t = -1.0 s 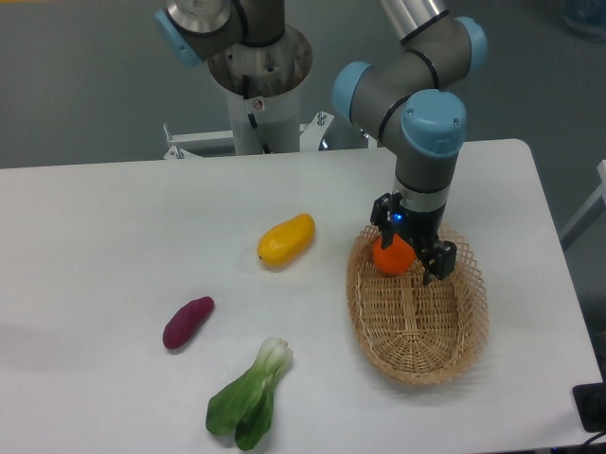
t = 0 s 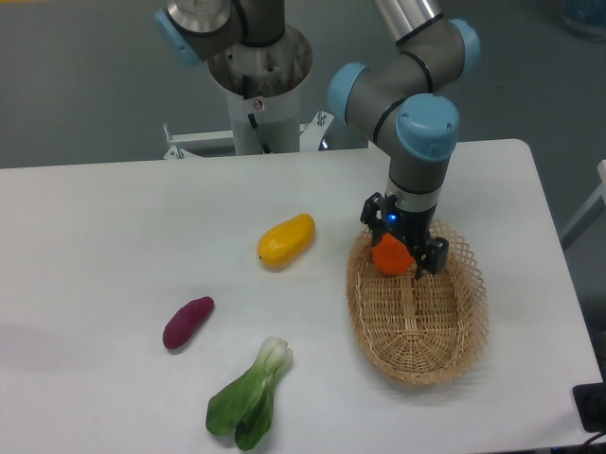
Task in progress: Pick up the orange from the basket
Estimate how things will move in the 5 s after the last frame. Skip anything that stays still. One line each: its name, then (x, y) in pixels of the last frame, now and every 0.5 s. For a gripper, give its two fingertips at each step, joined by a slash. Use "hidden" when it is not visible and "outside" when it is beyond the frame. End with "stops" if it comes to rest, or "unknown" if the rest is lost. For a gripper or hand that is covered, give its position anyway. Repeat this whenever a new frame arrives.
orange: (392, 254) (392, 254) (392, 254) (392, 254) (393, 255) (396, 257) (406, 263) (401, 278) (364, 287) (330, 285) (313, 288)
gripper: (418, 274)/(378, 244) (413, 266)/(368, 243) (417, 260)/(372, 238) (417, 262)/(373, 241) (417, 264)/(373, 244) (413, 265)/(382, 251) (424, 268)/(392, 254) (433, 285)/(395, 272) (378, 294)/(335, 283) (345, 291)/(303, 278) (335, 293)/(294, 280)

